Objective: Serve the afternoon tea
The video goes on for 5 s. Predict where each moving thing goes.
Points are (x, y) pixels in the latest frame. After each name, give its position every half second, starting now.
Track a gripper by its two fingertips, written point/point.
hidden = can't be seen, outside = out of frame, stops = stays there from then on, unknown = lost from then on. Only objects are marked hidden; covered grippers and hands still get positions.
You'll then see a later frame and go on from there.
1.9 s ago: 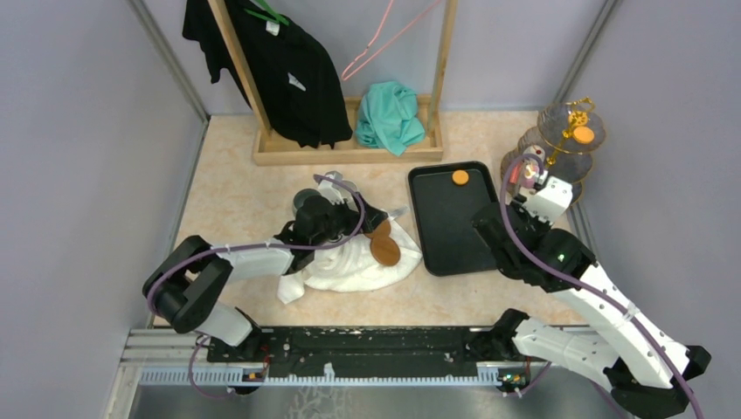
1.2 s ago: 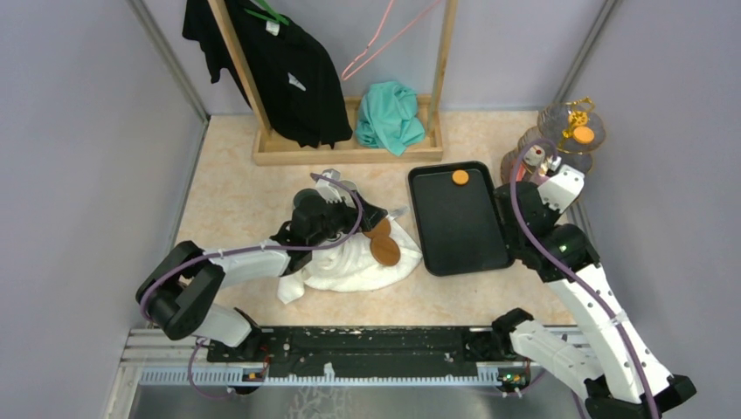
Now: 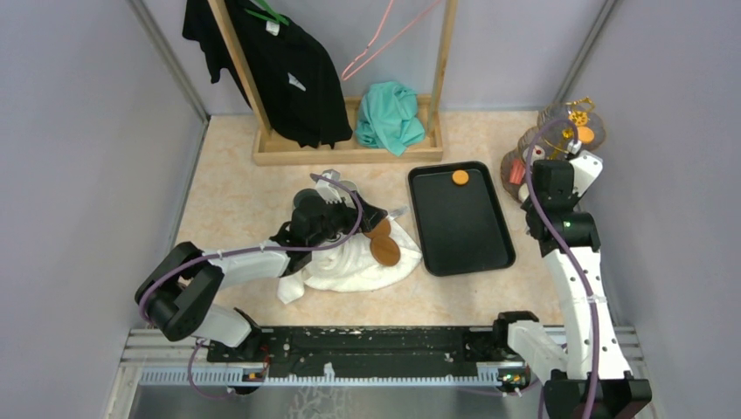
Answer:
metal tongs: (544, 199) (548, 197) hidden hidden hidden hidden hidden hidden hidden (539, 202) (507, 210)
right gripper: (535, 200)/(550, 207) (540, 197)/(555, 204) (545, 193)/(560, 200) (547, 189)/(563, 196) (547, 186)/(562, 193) (547, 186)/(562, 193) (547, 187)/(562, 194) (548, 189)/(563, 196) (546, 197)/(563, 204) (527, 207)/(545, 214) (496, 215)/(514, 219)

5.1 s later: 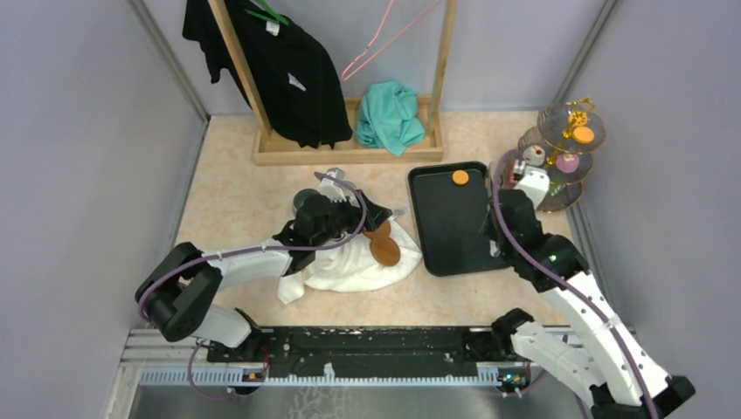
orange round cookie: (460, 177) (460, 177) (460, 177) (460, 177) (460, 177) (460, 177) (460, 178) (456, 181) (449, 185) (462, 148) (505, 129)
metal tongs: (502, 211) (475, 210) (461, 214) (460, 214) (459, 213) (459, 214) (460, 209) (458, 208) (454, 210) (465, 184) (496, 168)
left gripper: (393, 212)/(376, 229) (398, 203)/(383, 220) (404, 195)/(390, 212) (408, 190)/(395, 206) (413, 184)/(400, 201) (411, 182)/(399, 199) (410, 185)/(396, 202) (406, 192)/(391, 209) (401, 200)/(384, 217) (398, 205)/(382, 222) (398, 208)/(382, 226)
right gripper: (492, 216)/(509, 220) (465, 217)/(484, 217) (452, 220)/(470, 220) (451, 219)/(469, 219) (450, 219)/(468, 219) (450, 220)/(467, 220) (453, 215)/(468, 215) (452, 214)/(467, 213) (448, 217)/(463, 215) (459, 198)/(475, 197) (486, 184)/(502, 186)

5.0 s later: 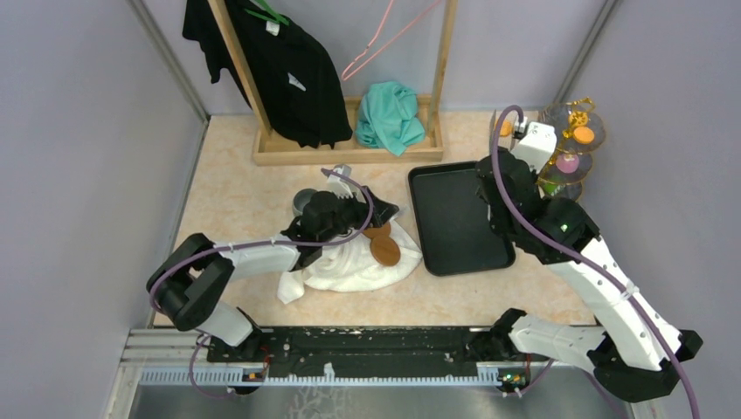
orange round cookie: (505, 128) (523, 130) (540, 132) (551, 133) hidden hidden (553, 129) (553, 130) (555, 131) hidden (552, 132)
metal tongs: (497, 168) (512, 166) (527, 164) (538, 162) (543, 157) (545, 154) (545, 154) (545, 153) (544, 152) (532, 151) (485, 156)
right gripper: (486, 184)/(502, 186) (499, 181)/(515, 185) (514, 177)/(530, 182) (525, 174)/(540, 179) (530, 169)/(545, 174) (534, 166)/(549, 170) (534, 166)/(549, 170) (534, 166)/(550, 170) (533, 166)/(551, 170) (523, 166)/(541, 167) (479, 172)/(498, 168)

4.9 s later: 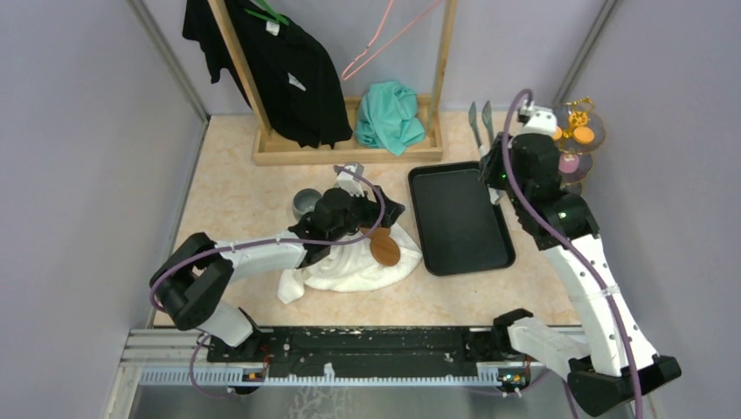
metal tongs: (487, 152) (471, 182) (455, 212) (451, 219) stops
left gripper: (405, 207)/(390, 226) (407, 206)/(393, 224) (408, 205)/(395, 223) (403, 201)/(390, 220) (395, 196)/(383, 216) (383, 192)/(371, 215) (360, 197)/(351, 223) (343, 202)/(336, 228) (330, 205)/(323, 229) stops
right gripper: (482, 169)/(500, 164) (464, 194)/(482, 192) (447, 219)/(465, 219) (442, 226)/(461, 226) (439, 227)/(462, 227) (428, 228)/(454, 227) (382, 229)/(403, 222) (366, 244)/(393, 230) (363, 248)/(388, 237) stops

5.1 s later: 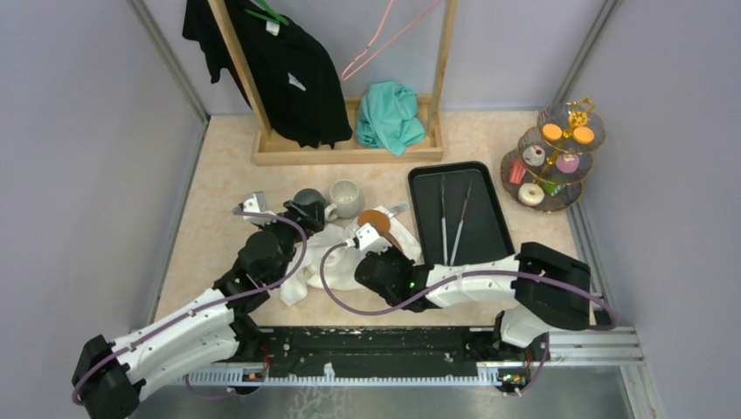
left gripper: (323, 205)/(317, 230) (333, 205)/(327, 230) (342, 206)/(337, 229) (352, 207)/(346, 229) (361, 207)/(356, 228) (371, 208)/(366, 228) (380, 208)/(376, 228) (390, 209)/(385, 227) (399, 210)/(395, 227) (409, 210)/(405, 226) (417, 211)/(413, 226)
right gripper: (365, 245)/(388, 237) (372, 241)/(395, 233) (380, 236)/(403, 228) (387, 231)/(410, 224) (395, 226)/(418, 219) (402, 221)/(425, 214) (410, 217)/(433, 210) (417, 212)/(440, 205) (425, 207)/(448, 201) (432, 202)/(455, 196) (439, 198)/(462, 192)

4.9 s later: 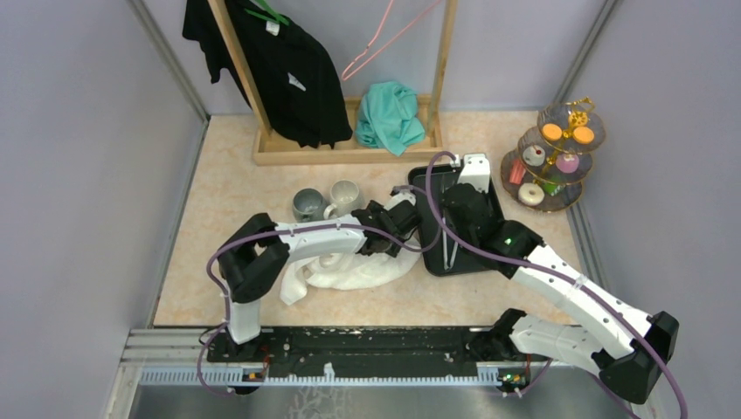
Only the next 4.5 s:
left gripper: (417, 211)/(413, 226) (417, 213)/(414, 228) (415, 214)/(418, 230) (413, 215)/(421, 230) (408, 213)/(421, 228) (394, 210)/(415, 228) (362, 206)/(399, 218) (356, 205)/(397, 215) stops
right gripper: (439, 198)/(462, 192) (439, 198)/(462, 192) (439, 199)/(462, 193) (438, 199)/(461, 194) (435, 200)/(458, 194) (422, 201)/(442, 190) (402, 190)/(418, 176) (397, 186)/(412, 172) (396, 189)/(412, 175) (397, 194)/(412, 181)

